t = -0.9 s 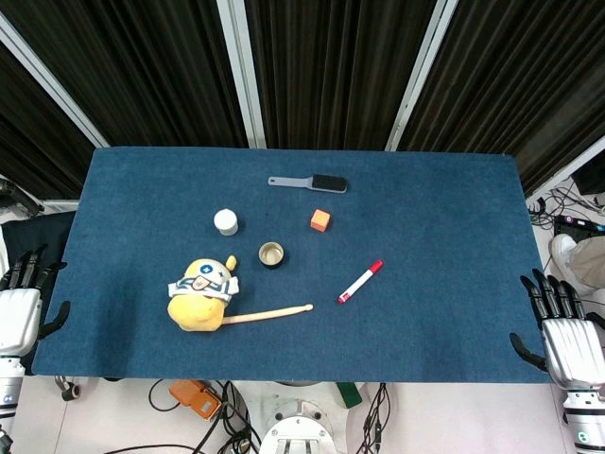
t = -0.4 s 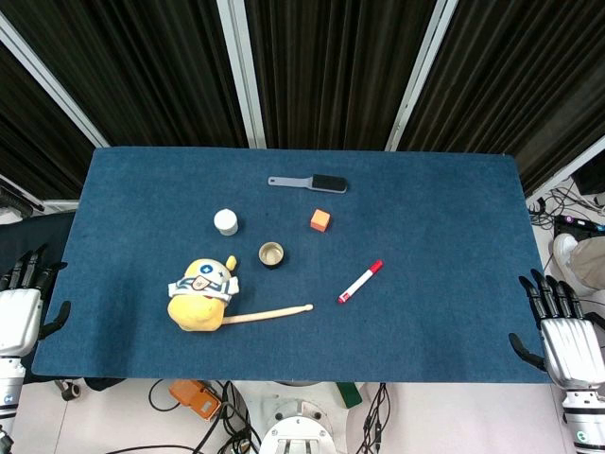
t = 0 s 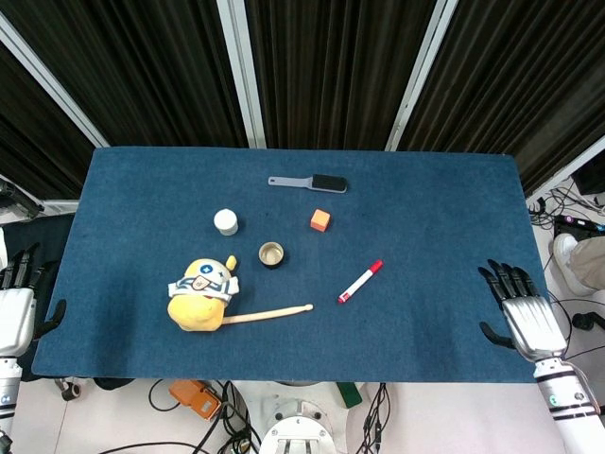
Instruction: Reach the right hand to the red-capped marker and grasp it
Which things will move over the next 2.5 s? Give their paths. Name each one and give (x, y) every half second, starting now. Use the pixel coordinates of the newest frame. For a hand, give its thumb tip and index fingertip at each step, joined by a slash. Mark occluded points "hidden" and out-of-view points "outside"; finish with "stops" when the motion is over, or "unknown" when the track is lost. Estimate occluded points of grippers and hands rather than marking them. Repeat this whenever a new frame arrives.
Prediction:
right robot hand: (481, 323)/(479, 269) (409, 284)/(394, 253) (379, 286)/(367, 265) (371, 287)/(363, 273) (364, 286)/(358, 274) (361, 283)/(355, 271)

